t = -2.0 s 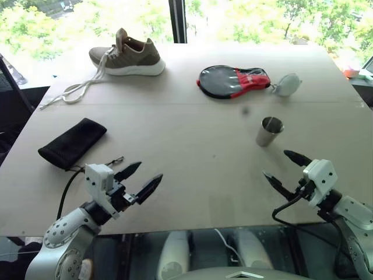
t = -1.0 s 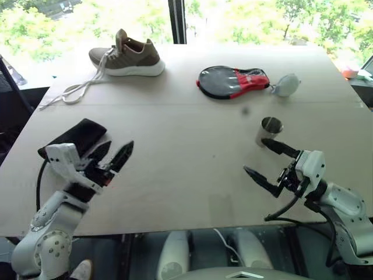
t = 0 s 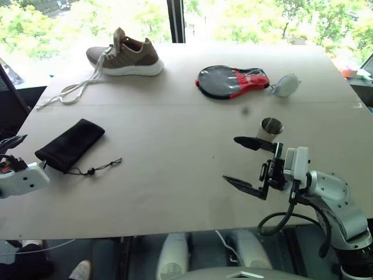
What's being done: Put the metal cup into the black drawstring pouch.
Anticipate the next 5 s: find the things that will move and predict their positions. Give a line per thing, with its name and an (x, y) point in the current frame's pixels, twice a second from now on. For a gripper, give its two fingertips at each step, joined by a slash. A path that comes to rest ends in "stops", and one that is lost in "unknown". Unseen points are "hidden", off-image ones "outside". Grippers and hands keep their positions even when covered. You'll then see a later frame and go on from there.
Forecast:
black drawstring pouch: (72, 144) (72, 144) (74, 145) (140, 144) (160, 131) (163, 128) (165, 127) (165, 127) (166, 127) (172, 129) (187, 131)
left gripper: (27, 135)/(46, 161) (45, 132)/(57, 162) (56, 159)/(59, 161) (138, 152)/(139, 156) (163, 135)/(165, 139) (142, 138)/(147, 147) (155, 133)/(161, 146) (161, 131)/(168, 141) (167, 132)/(173, 138) (176, 136)/(180, 140) (193, 137)/(195, 140)
right gripper: (234, 139)/(222, 176) (234, 137)/(222, 174) (235, 138)/(223, 173) (248, 124)/(230, 152) (256, 128)/(237, 155) (259, 145)/(240, 173) (259, 142)/(241, 171) (259, 143)/(240, 172) (259, 143)/(240, 173) (262, 138)/(242, 165) (266, 127)/(251, 150)

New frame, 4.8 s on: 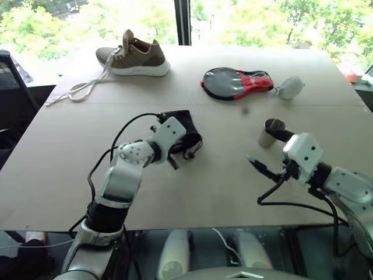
black drawstring pouch: (180, 132) (196, 131) (202, 129) (202, 128) (202, 123) (201, 116) (200, 108) (201, 112) (199, 123) (202, 137) (194, 137)
metal cup: (270, 132) (272, 133) (258, 123) (235, 131) (224, 131) (220, 124) (217, 117) hidden hidden hidden hidden
left gripper: (187, 138)/(189, 141) (202, 134)/(204, 138) (210, 131)/(211, 135) (213, 132)/(214, 137) (216, 128)/(217, 133) (218, 121)/(219, 125) (220, 113)/(221, 118) (222, 119)/(223, 123) (224, 121)/(226, 126) (226, 133)/(227, 138) (207, 139)/(209, 143)
right gripper: (265, 129)/(246, 156) (269, 124)/(259, 142) (256, 121)/(247, 128) (237, 128)/(228, 135) (226, 128)/(218, 134) (222, 122)/(214, 128) (217, 116)/(210, 123) (207, 115)/(201, 121) (199, 123)/(193, 130) (201, 132)/(195, 142) (210, 126)/(203, 147)

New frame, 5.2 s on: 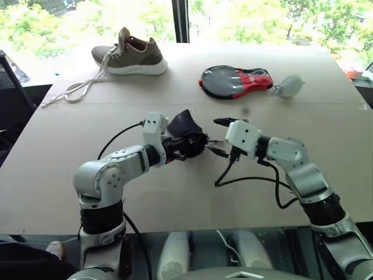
black drawstring pouch: (188, 132) (172, 139) (167, 139) (165, 136) (173, 138) (180, 143) (188, 147) (192, 148) (195, 144) (191, 142) (189, 138)
left gripper: (194, 138)/(196, 141) (166, 132)/(167, 135) (159, 127)/(160, 130) (156, 123)/(157, 127) (167, 124)/(168, 127) (190, 121)/(194, 127) (212, 119)/(219, 127) (225, 127)/(228, 131) (222, 139)/(225, 142) (203, 119)/(218, 129) (155, 136)/(175, 146)
right gripper: (213, 121)/(206, 146) (220, 132)/(209, 156) (194, 147)/(186, 174) (188, 147)/(186, 150) (217, 123)/(216, 127) (219, 114)/(218, 118) (221, 106)/(220, 109) (237, 102)/(236, 105) (276, 101)/(275, 105) (282, 126)/(268, 141) (286, 141)/(268, 162)

